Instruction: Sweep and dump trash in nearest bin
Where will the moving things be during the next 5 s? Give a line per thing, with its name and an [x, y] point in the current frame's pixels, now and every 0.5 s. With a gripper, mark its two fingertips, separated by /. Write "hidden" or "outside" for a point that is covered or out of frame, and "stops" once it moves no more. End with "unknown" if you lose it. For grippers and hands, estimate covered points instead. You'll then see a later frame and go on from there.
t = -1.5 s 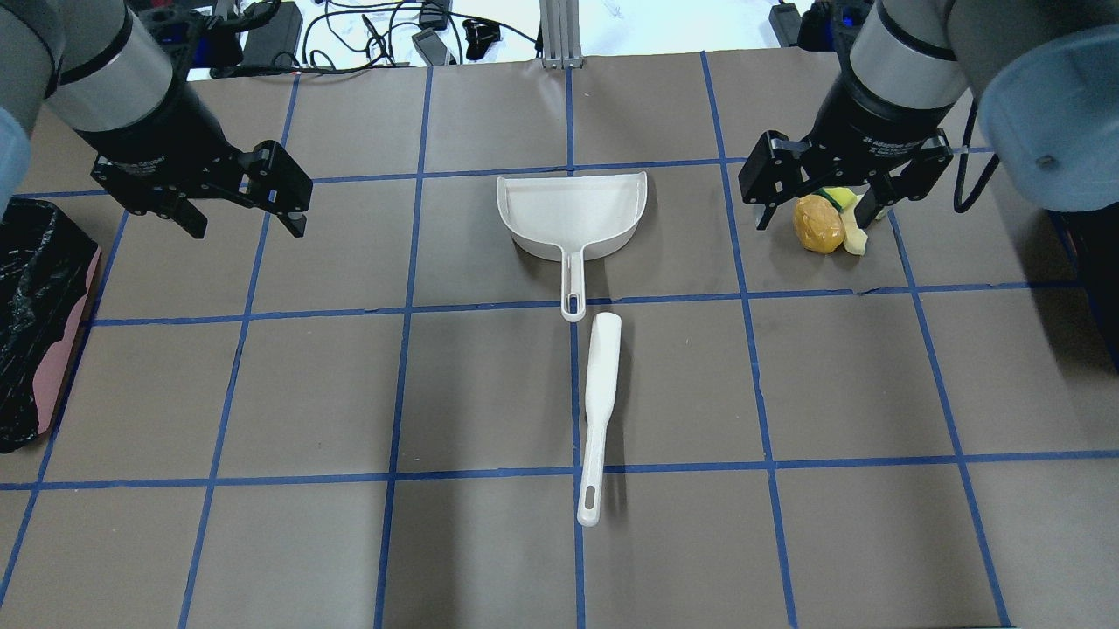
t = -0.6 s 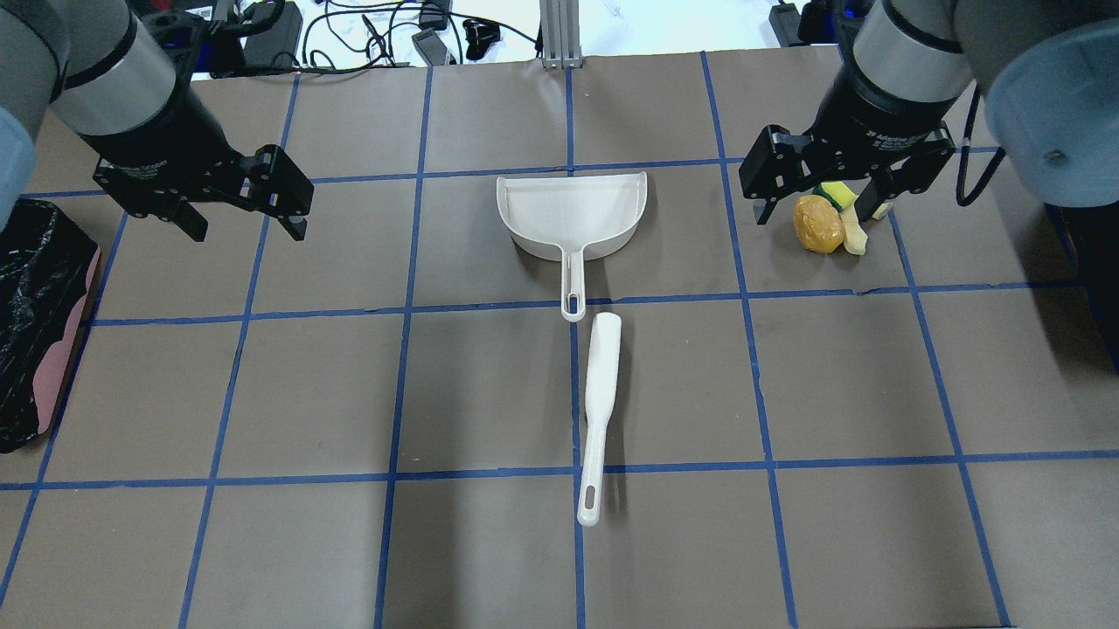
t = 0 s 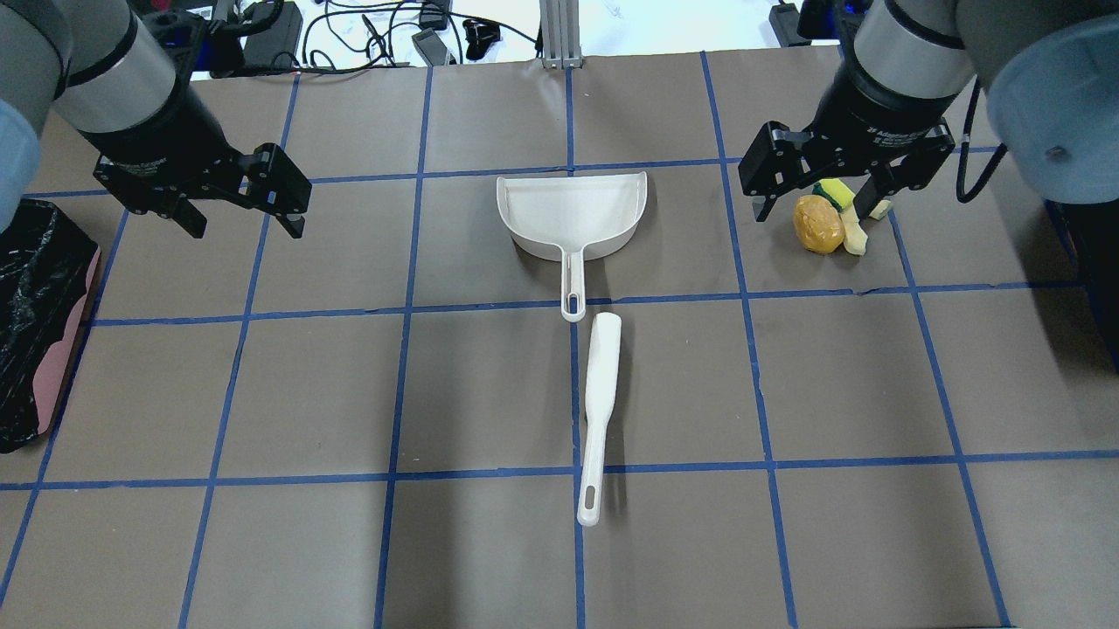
robot's left gripper: [205, 230]/[296, 230] [207, 233]/[297, 233] [226, 259]/[314, 257] [321, 317]/[406, 318] [413, 382]/[497, 388] [492, 447]/[571, 452] [527, 490]/[601, 494] [550, 503]/[622, 507] [562, 492]/[628, 496] [567, 500]/[619, 503] [585, 498]/[606, 498]
robot's right gripper: [756, 216]/[848, 216] [755, 206]/[847, 206] [740, 208]/[828, 207] [695, 193]/[777, 190] [607, 174]/[682, 171] [554, 207]/[623, 204] [538, 258]/[599, 253] [549, 289]/[608, 281] [548, 296]/[606, 289] [550, 303]/[602, 297] [551, 304]/[596, 301]

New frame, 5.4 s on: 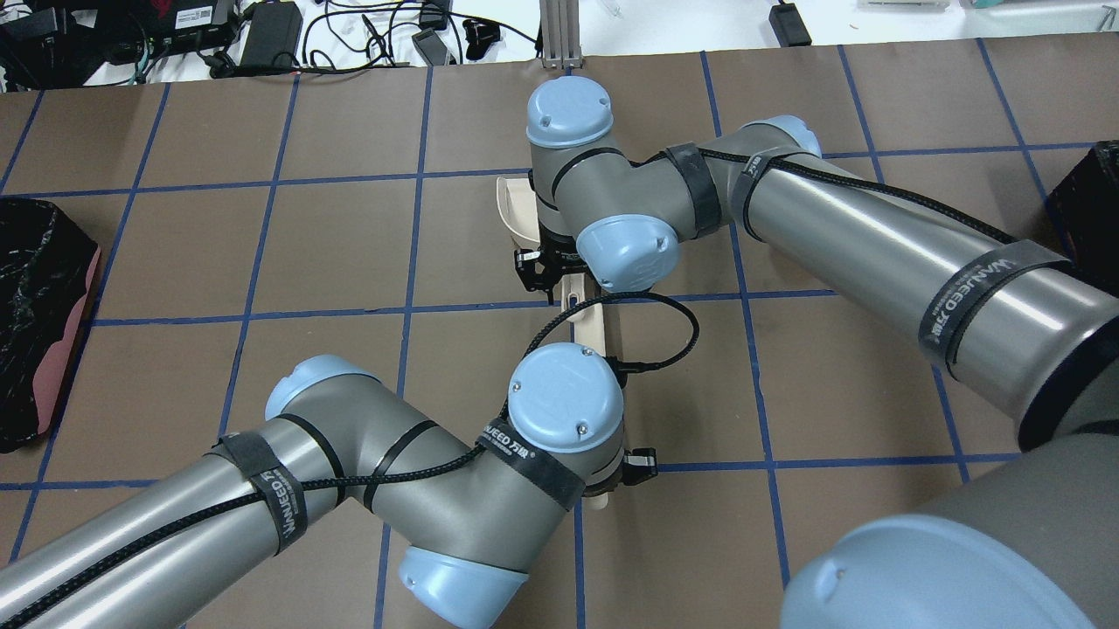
white dustpan: [572, 227] [569, 227] [566, 226] [566, 210] [613, 170] [715, 136] [794, 141] [892, 167] [977, 188] [987, 203] [998, 213]
white hand brush: [593, 398] [573, 391] [558, 402] [536, 407] [497, 369] [467, 278] [486, 202] [535, 154] [627, 140] [690, 154] [732, 175]
robot's left gripper: [584, 484]/[606, 483] [557, 472]/[579, 471] [544, 485]/[566, 484] [525, 491]/[548, 490] [487, 455]/[509, 453] [455, 362]/[478, 358] [473, 285]/[495, 280] [525, 229]/[545, 224] [620, 219]/[640, 215] [690, 230]/[710, 227] [733, 249]/[753, 245]
robot's right gripper: [550, 304]/[593, 302] [552, 304]/[588, 302] [558, 303]/[581, 302] [558, 288]/[582, 288] [603, 248]/[628, 249] [743, 213]/[770, 210] [868, 214]/[889, 204] [999, 231]/[1012, 216] [1117, 230]/outside outside outside

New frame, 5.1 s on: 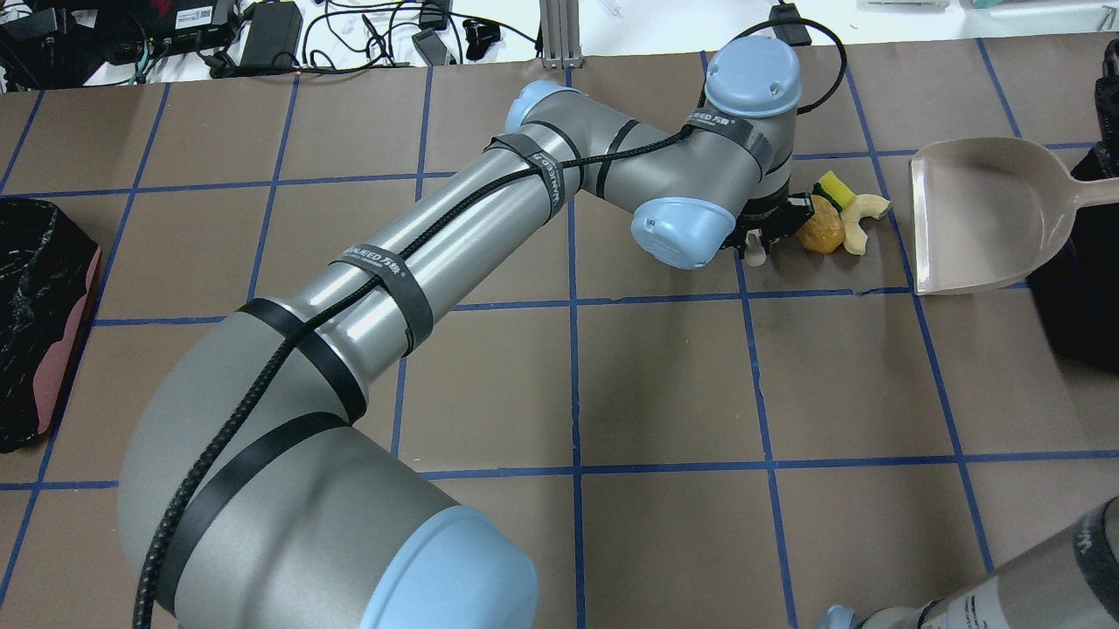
white dustpan: [1000, 215] [999, 220] [992, 222] [979, 222] [963, 222] [952, 224] stops
white hand brush: [741, 180] [757, 194] [766, 208] [771, 218] [775, 224] [800, 224] [840, 216] [885, 211] [884, 209] [841, 210] [797, 211]
orange-brown toy potato: [817, 224] [817, 224] hidden hidden hidden hidden hidden hidden hidden hidden [893, 183]
robot's left gripper: [740, 252]/[760, 248] [755, 263]/[775, 260] [770, 275]/[790, 271] [773, 284]/[794, 279] [785, 292]/[806, 286] [813, 294]/[833, 288] [861, 284]/[882, 277] [914, 292]/[936, 283] [921, 295]/[944, 287] [818, 283]/[840, 279] [778, 282]/[799, 282]
robot's right gripper: outside outside outside outside/[1117, 219] [1094, 238]/[1090, 218] [1079, 239]/[1074, 219] [1077, 239]/[1072, 219] [1073, 243]/[1068, 223] [1070, 245]/[1066, 226] [1080, 240]/[1076, 221] [1079, 243]/[1075, 224]

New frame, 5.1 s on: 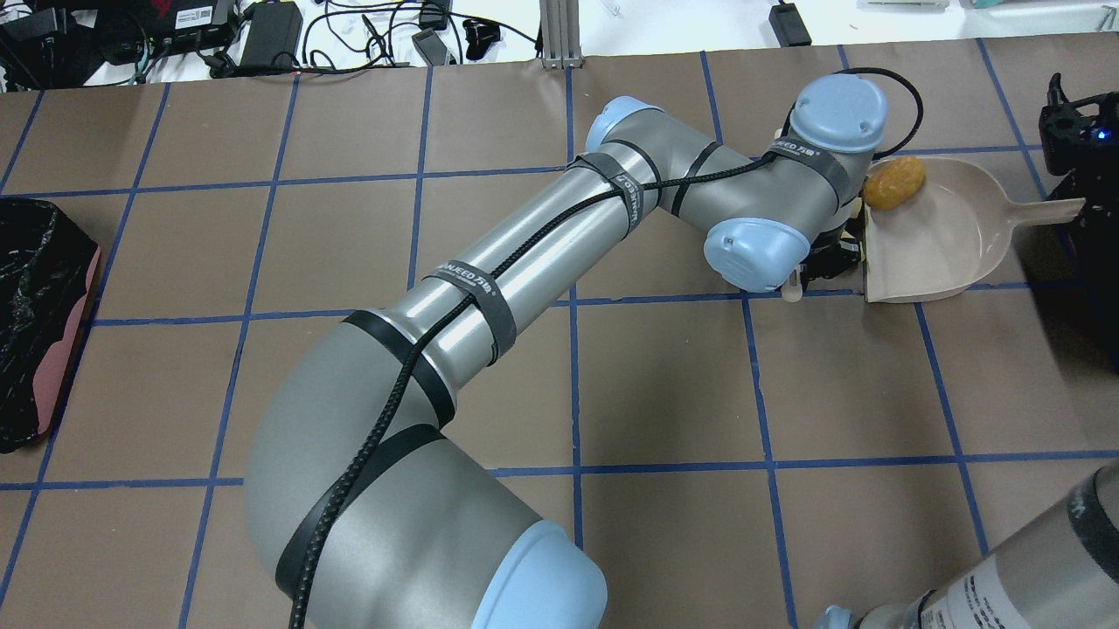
white dustpan: [949, 227] [949, 227] [949, 227] [949, 227] [949, 227] [949, 227] [949, 227] [939, 219] [929, 190] [950, 149] [969, 121]
white hand brush: [787, 211] [790, 205] [789, 197] [799, 197] [841, 213] [880, 225] [899, 228] [826, 201] [701, 152] [611, 202] [578, 278]
orange-brown toy potato: [893, 183] [893, 183] [893, 183] [893, 183] [908, 190] hidden hidden [929, 192] [920, 166] [947, 126] [969, 98]
yellow-green sponge: hidden [848, 182] [848, 182] [850, 182] hidden hidden hidden hidden [882, 153] [908, 106] [928, 73]
pale yellow curved food piece: [846, 225] [848, 227] [848, 227] [851, 227] [888, 230] hidden hidden [916, 230] [903, 203] [923, 163] [941, 135]
robot's left gripper: [776, 284]/[797, 285] [778, 280]/[797, 281] [772, 270]/[792, 271] [785, 271]/[804, 272] [828, 289]/[849, 289] [887, 308]/[910, 307] [894, 312]/[918, 311] [825, 290]/[848, 289] [681, 225]/[703, 223] [587, 290]/[609, 290] [555, 370]/[577, 370]
robot's right gripper: [1078, 244]/[1074, 225] [1077, 244]/[1073, 225] [1077, 245]/[1073, 226] [1077, 246]/[1073, 226] [1076, 246]/[1072, 227] [1075, 247]/[1071, 227] [1075, 246]/[1071, 227] [1063, 244]/[1059, 224] [1049, 228]/[1046, 208] [1068, 208]/[1069, 188] [1111, 185]/[1112, 164]

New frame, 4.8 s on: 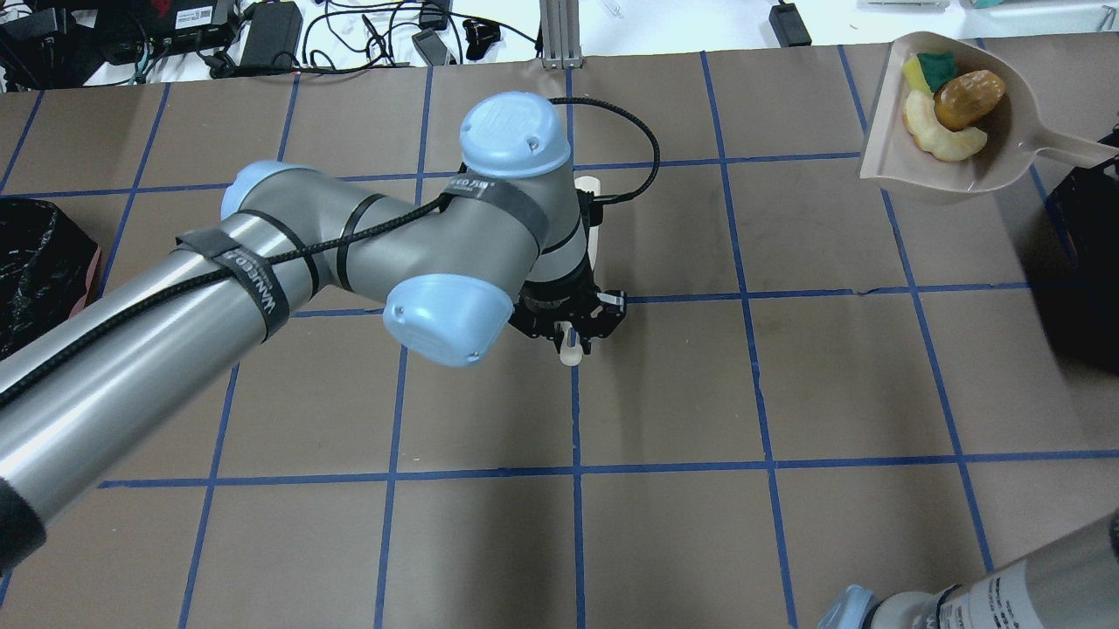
white hand brush: [581, 266] [574, 305] [567, 345] [560, 384] [560, 392] stops
robot's left gripper: [563, 348]/[584, 348] [539, 418]/[560, 418] [533, 447]/[555, 448] [539, 467]/[561, 468] [540, 477]/[562, 478] [539, 479]/[566, 480] [531, 433]/[598, 436] [488, 310]/[567, 305] [315, 210]/[396, 202] [261, 203]/[346, 195] [246, 205]/[333, 203]
robot's right gripper: [1087, 192]/[1088, 172] outside outside outside outside outside outside outside outside outside outside

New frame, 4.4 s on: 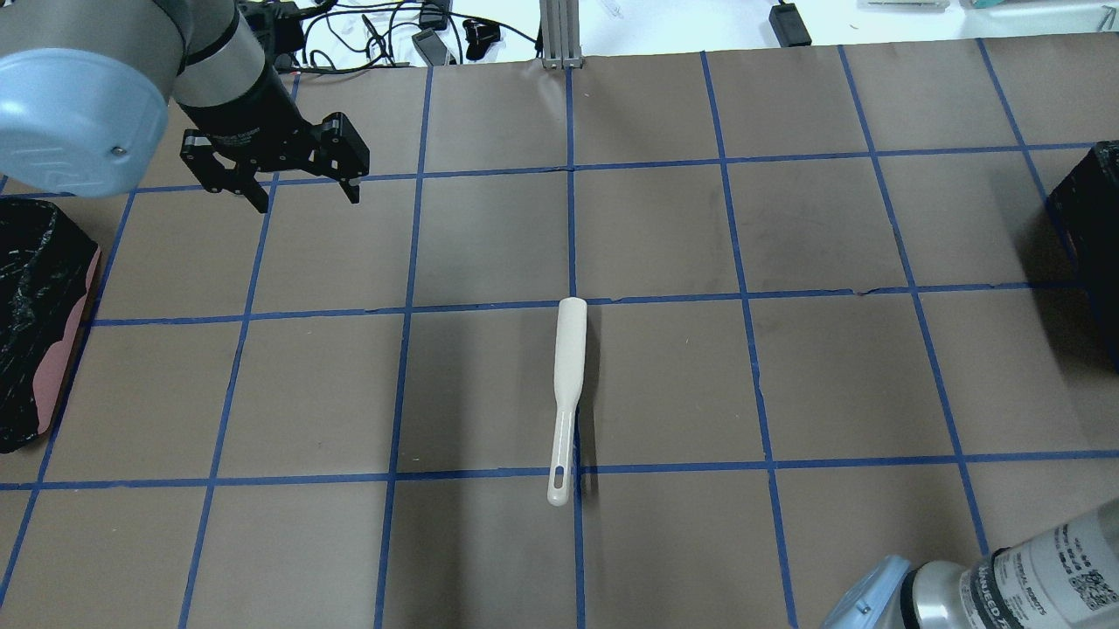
white dustpan: hidden hidden [1110, 101] [1035, 86] [888, 55] [748, 71] [655, 121] [611, 159] [587, 188] [567, 214] [570, 218]
robot's left gripper: [267, 205]/[351, 197] [248, 204]/[334, 202] [252, 208]/[338, 205] [267, 222]/[352, 216] [257, 228]/[343, 222] [258, 236]/[344, 230] [258, 240]/[344, 234] stops
robot's right gripper: outside outside outside outside [987, 94]/[1006, 77] [796, 136]/[819, 126] [670, 188]/[695, 184] [586, 241]/[612, 241] [569, 279]/[594, 278] stops

